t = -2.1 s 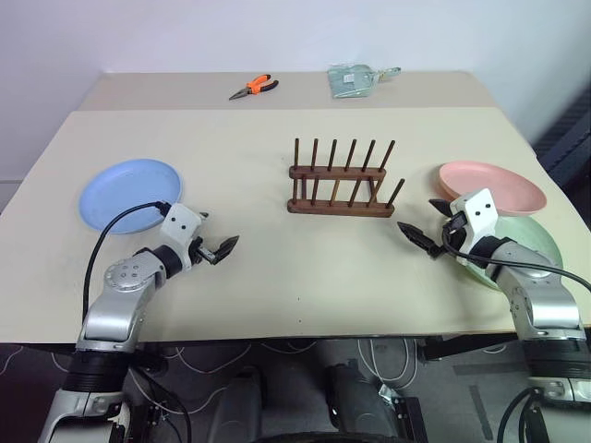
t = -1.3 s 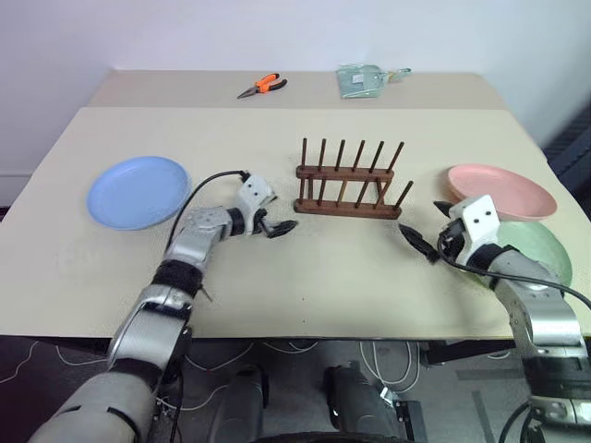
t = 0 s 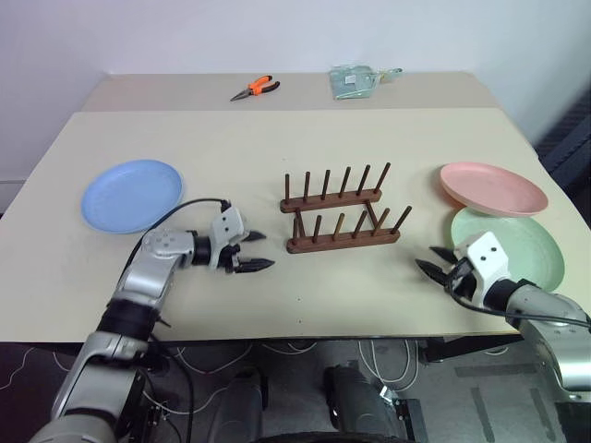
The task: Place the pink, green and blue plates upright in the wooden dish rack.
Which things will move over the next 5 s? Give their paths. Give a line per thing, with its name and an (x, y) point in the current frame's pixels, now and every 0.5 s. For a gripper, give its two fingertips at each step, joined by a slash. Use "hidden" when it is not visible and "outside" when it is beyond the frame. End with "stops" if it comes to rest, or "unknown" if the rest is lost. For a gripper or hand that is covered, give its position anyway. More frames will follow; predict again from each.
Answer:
pink plate: (494, 189) (491, 192) (488, 193) (494, 188) (490, 154) (437, 71) (418, 112) (405, 156) (402, 154) (404, 154) (411, 156)
green plate: (508, 252) (506, 252) (502, 252) (505, 252) (503, 248) (506, 250) (513, 254) (512, 253) (513, 251) (525, 244) (517, 18)
wooden dish rack: (343, 213) (343, 199) (341, 184) (343, 183) (340, 183) (342, 182) (349, 183) (350, 184) (348, 184) (350, 184) (354, 185)
left gripper: (267, 236)/(275, 262) (284, 234)/(292, 247) (296, 211)/(306, 223) (317, 214)/(326, 228) (323, 211)/(332, 226) (304, 193)/(316, 207) (300, 193)/(312, 207) (306, 194)/(317, 209) (312, 191)/(322, 206) (320, 195)/(330, 210) (267, 171)/(280, 182)
right gripper: (415, 259)/(429, 247) (393, 242)/(400, 236) (398, 214)/(407, 206) (484, 194)/(491, 186) (476, 190)/(484, 185) (414, 113)/(425, 108) (403, 139)/(417, 134) (407, 185)/(435, 170) (457, 248)/(483, 230) (480, 246)/(490, 242) (503, 5)/(536, 7)

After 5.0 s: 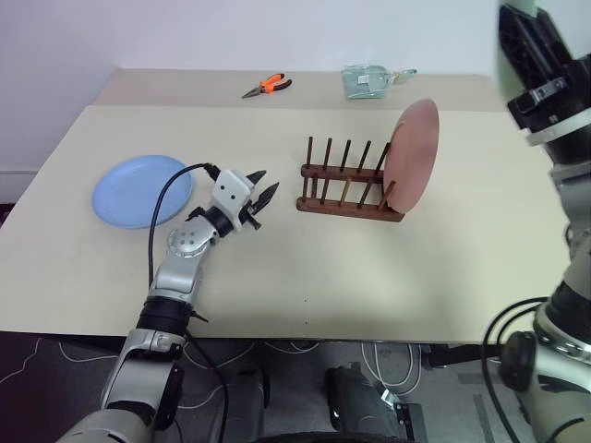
pink plate: (411, 156) (406, 156) (404, 156) (405, 157) (406, 158) (407, 158) (408, 157) (398, 155) stops
green plate: (517, 18) (370, 104) (365, 128) (362, 146) (363, 150) (365, 151) (365, 150) (354, 150) stops
blue plate: (142, 191) (139, 192) (137, 193) (137, 193) (139, 193) (146, 186) (191, 155) (260, 122) (262, 114) (290, 97) (320, 111)
left gripper: (267, 171)/(280, 182) (269, 183)/(281, 195) (263, 183)/(281, 200) (227, 182)/(256, 199) (112, 176)/(151, 174) (122, 205)/(123, 195) (148, 176)/(145, 166) (191, 110)/(203, 103) (114, 104)/(167, 88) (72, 168)/(155, 164) (214, 183)/(243, 202)
right gripper: (503, 5)/(536, 7) (368, 78)/(380, 80) (357, 91)/(377, 93) (348, 99)/(381, 92) (333, 118)/(375, 76) (281, 206)/(302, 155) (277, 208)/(293, 161) (252, 190)/(253, 163) (255, 174)/(255, 166) (268, 136)/(279, 133) (299, 113)/(320, 118)

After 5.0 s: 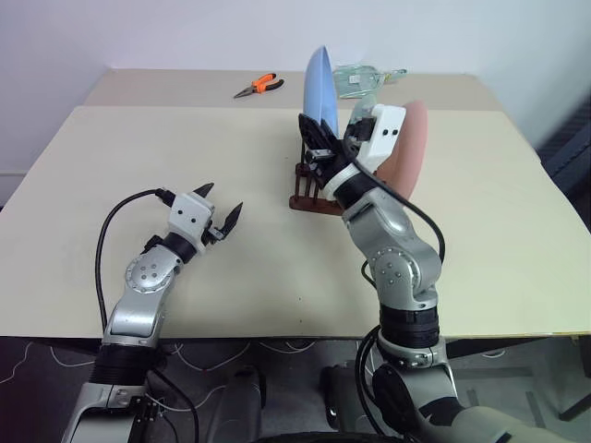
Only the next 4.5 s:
pink plate: (400, 157) (397, 157) (394, 158) (409, 156) (421, 161) (424, 162) (428, 164) (426, 163) (427, 163) (421, 162)
green plate: (357, 151) (356, 151) (355, 154) (370, 160) (374, 163) (376, 164) (381, 165) (377, 162) (361, 155) (356, 154)
blue plate: (320, 111) (318, 106) (313, 103) (315, 141) (308, 151) stops
left gripper: (214, 183)/(243, 202) (217, 185)/(246, 203) (219, 187)/(248, 205) (222, 188)/(250, 207) (223, 189)/(251, 208) (231, 189)/(258, 209) (261, 200)/(284, 224) (287, 216)/(307, 243) stops
right gripper: (299, 113)/(320, 118) (303, 96)/(322, 101) (302, 85)/(320, 89) (304, 112)/(323, 118) (280, 97)/(321, 106) (313, 86)/(346, 78) (372, 144)/(380, 137) (391, 197)/(397, 192) (405, 167)/(409, 160) (483, 150)/(488, 142)

